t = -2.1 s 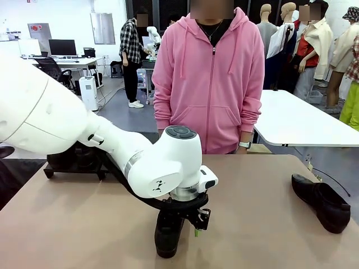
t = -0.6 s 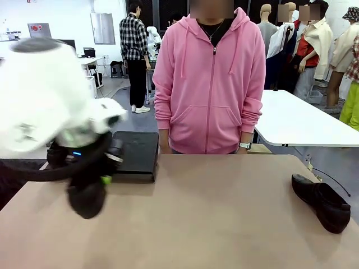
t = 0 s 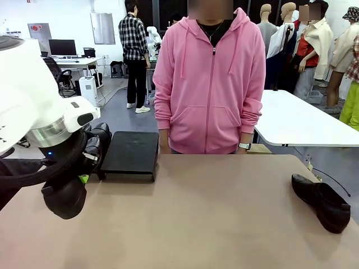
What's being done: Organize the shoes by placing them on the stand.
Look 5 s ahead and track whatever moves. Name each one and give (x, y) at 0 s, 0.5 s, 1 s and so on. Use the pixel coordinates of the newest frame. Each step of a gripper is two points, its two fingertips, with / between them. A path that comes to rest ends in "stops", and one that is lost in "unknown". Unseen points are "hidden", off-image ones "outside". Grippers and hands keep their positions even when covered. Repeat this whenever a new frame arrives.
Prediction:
black leather shoe: (71, 180) (85, 153) (114, 138) (117, 142) (120, 146) stops
robot's left gripper: (85, 178)/(83, 178) (92, 154)/(90, 154) (121, 139)/(120, 139) (128, 143)/(127, 143) (128, 143)/(121, 142) (134, 131)/(115, 128) (137, 137)/(112, 135) (137, 137)/(112, 135) (140, 143)/(113, 144) (104, 119)/(84, 132) (63, 151)/(48, 175)

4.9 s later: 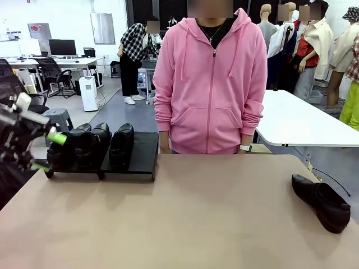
robot's left gripper: (65, 141)/(51, 165) (66, 158)/(49, 181) stops
robot's right gripper: outside outside outside outside (358, 196)/(327, 186) (357, 196)/(326, 188) (344, 200)/(314, 197) (338, 199)/(309, 196) (331, 202)/(303, 199) (326, 207)/(306, 205) (318, 207)/(313, 207)

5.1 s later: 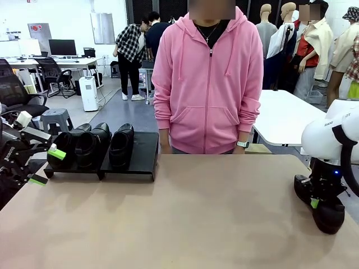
black leather shoe: (320, 203) (327, 201) (355, 185) (344, 189) (288, 189) (205, 203) (183, 216) (183, 220) (182, 223) stops
robot's right gripper: (317, 207)/(314, 206) (324, 203)/(323, 203) outside/(358, 190) (352, 199)/(351, 198) (283, 183)/(282, 183) (179, 206)/(177, 206) (177, 214)/(176, 214) (179, 215)/(172, 216) (188, 206)/(166, 206) (256, 178)/(226, 168) (337, 186)/(320, 160)

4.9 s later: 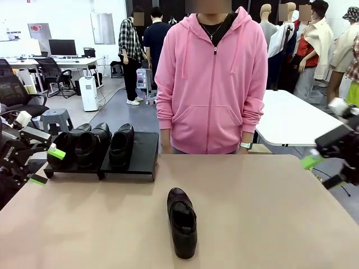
robot's left gripper: (63, 157)/(47, 180) (63, 157)/(47, 180) (63, 157)/(47, 180) (63, 157)/(47, 180) (73, 159)/(55, 182) (169, 201)/(137, 208) (180, 202)/(149, 204) (181, 216)/(153, 219) (181, 224)/(154, 227) (176, 223)/(162, 224) (170, 220)/(169, 221)
robot's right gripper: (328, 187)/(308, 164) (343, 187)/(328, 160) stops

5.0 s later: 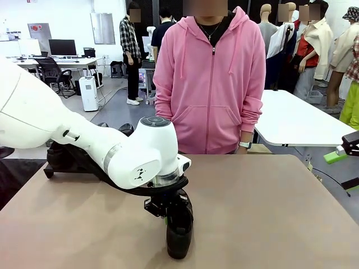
black leather shoe: (179, 223) (162, 192) (150, 176) (139, 161) (136, 143) (138, 133) (140, 138) (143, 143) stops
robot's left gripper: (170, 220)/(169, 221) (151, 188)/(149, 188) (128, 160)/(127, 161) (132, 168)/(130, 168) (123, 133)/(121, 133) (137, 138)/(136, 138) (137, 141)/(135, 141) (140, 141)/(132, 142) (145, 129)/(125, 132) (138, 146)/(109, 151) (64, 145)/(44, 166)

